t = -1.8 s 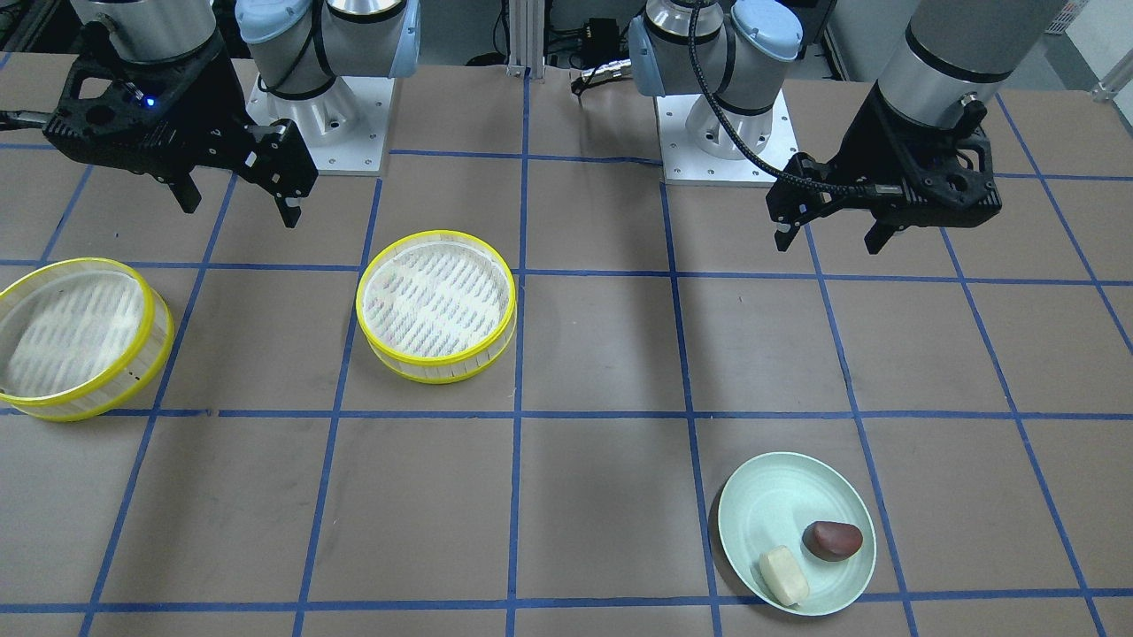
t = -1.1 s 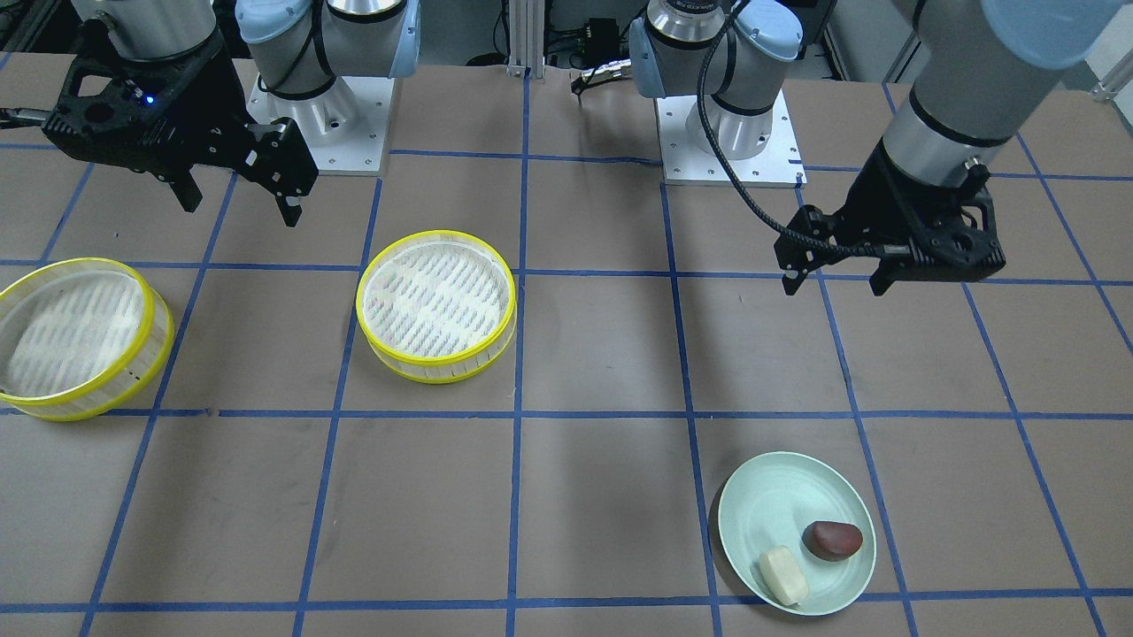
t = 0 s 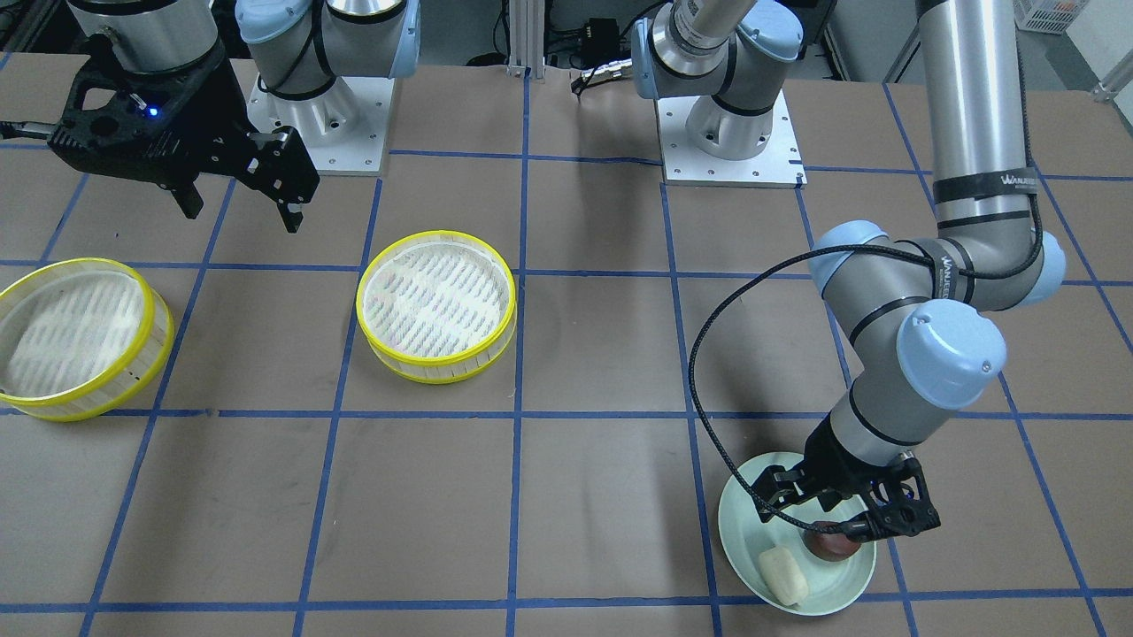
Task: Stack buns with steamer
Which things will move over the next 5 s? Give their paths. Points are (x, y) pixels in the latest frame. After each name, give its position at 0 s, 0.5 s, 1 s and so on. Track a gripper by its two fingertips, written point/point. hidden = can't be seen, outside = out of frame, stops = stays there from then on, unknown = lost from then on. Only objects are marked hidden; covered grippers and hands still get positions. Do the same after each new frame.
white bun: (782, 575) (782, 575) (782, 575) (770, 560) (744, 527) (654, 455) (546, 373) (466, 311) hidden hidden hidden
yellow-rimmed steamer basket: (78, 338) (78, 338) (78, 338) (78, 338) (78, 338) (63, 315) (44, 287) (45, 263) (102, 255) (159, 247) (222, 242)
robot's left gripper: (821, 503)/(762, 513) (804, 533)/(752, 543) (791, 546)/(757, 553) (777, 551)/(773, 551) (755, 511)/(751, 512) (631, 423)/(628, 424) (507, 331)/(504, 331) (452, 274)/(449, 274) (439, 256)/(434, 257) (468, 263)/(415, 271) (491, 275)/(425, 286)
robot's right gripper: (292, 224)/(202, 212) (261, 233)/(169, 221) (80, 265)/outside outside (10, 345)/outside outside outside outside (22, 241)/(15, 242) (85, 238)/(78, 238) (132, 239)/(125, 239)

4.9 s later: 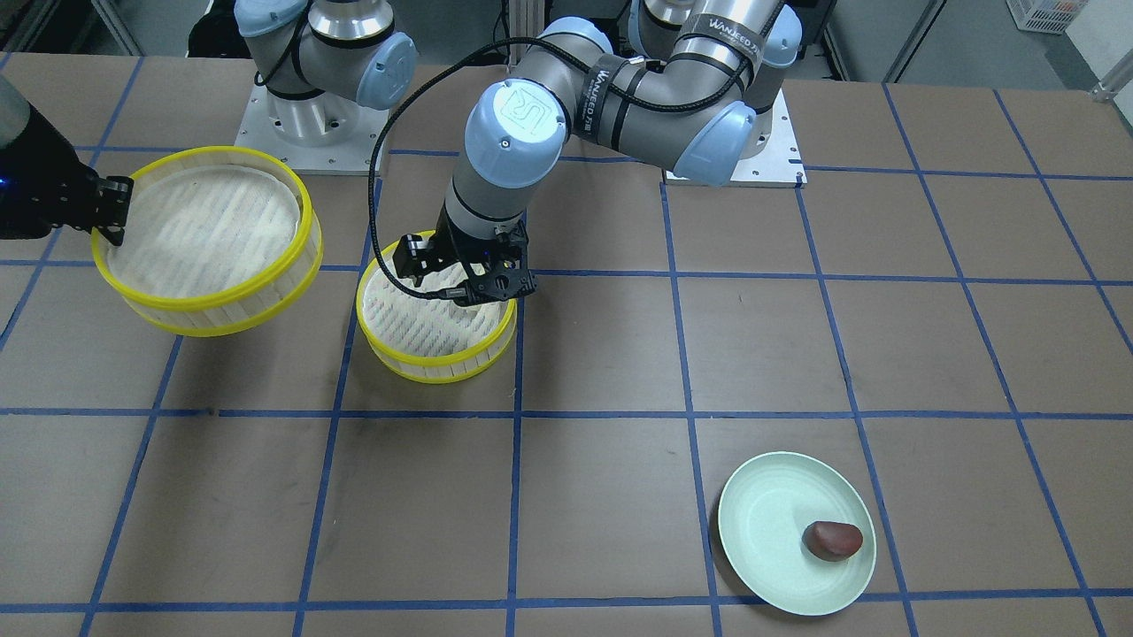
brown bun: (832, 540) (832, 540) (832, 540) (832, 540) (832, 540) (832, 540) (832, 540) (832, 540) (834, 544) (738, 486) (626, 417)
yellow-rimmed steamer basket: (207, 241) (296, 248) (366, 256) (393, 266) (420, 276) (433, 282) stops
robot's left gripper: (485, 270)/(419, 280) (609, 355)/(541, 363) (786, 404)/(713, 414) (827, 474)/(753, 480) (851, 525)/(777, 515) (860, 545)/(792, 530) (858, 548)/(792, 531) (835, 546)/(810, 539) (839, 544)/(827, 542) (773, 509)/(765, 508) (634, 418)/(626, 418)
robot's right gripper: (122, 238)/(116, 239) (205, 242)/(199, 242) (305, 254)/(298, 254) (347, 275)/(341, 275) (356, 282)/(350, 283) (355, 289)/(349, 290) (361, 291)/(343, 292) (362, 284)/(285, 289) (304, 244)/(207, 243) (279, 227)/(180, 221) (277, 230)/(177, 223)

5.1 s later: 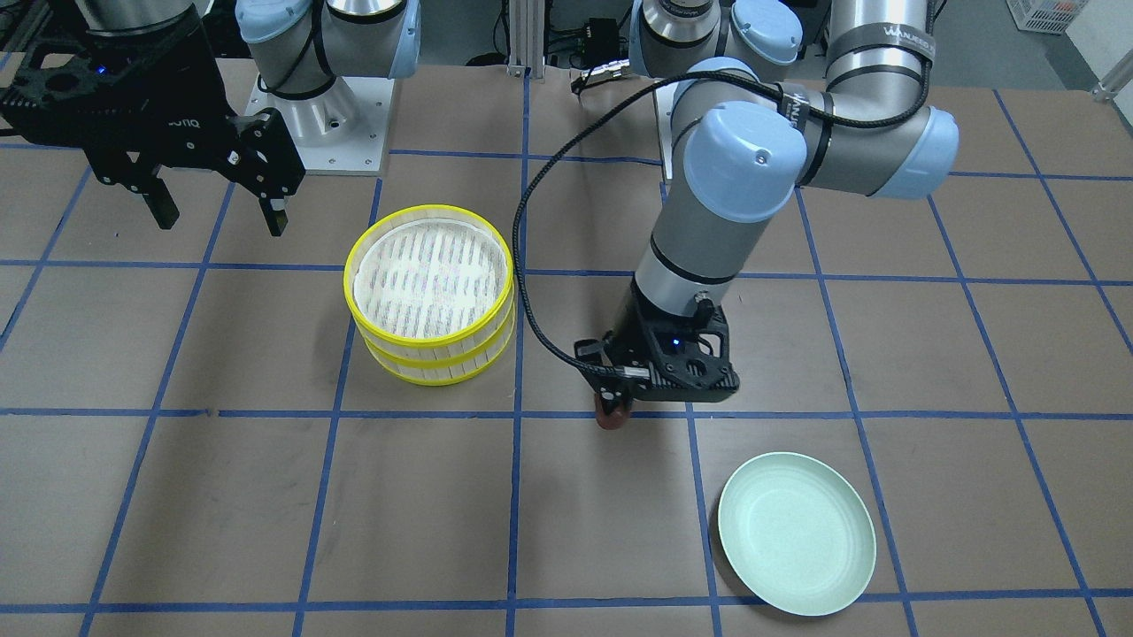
brown bun: (612, 409) (548, 368) (484, 328) (452, 307) (456, 309) stops
robot's left gripper: (615, 405)/(606, 405) (465, 303)/(458, 303) (446, 267)/(429, 269) (462, 253)/(403, 261) (543, 276)/(469, 280) (739, 298)/(656, 300) (846, 273)/(756, 274) (847, 253)/(757, 253) (839, 247)/(752, 247) stops

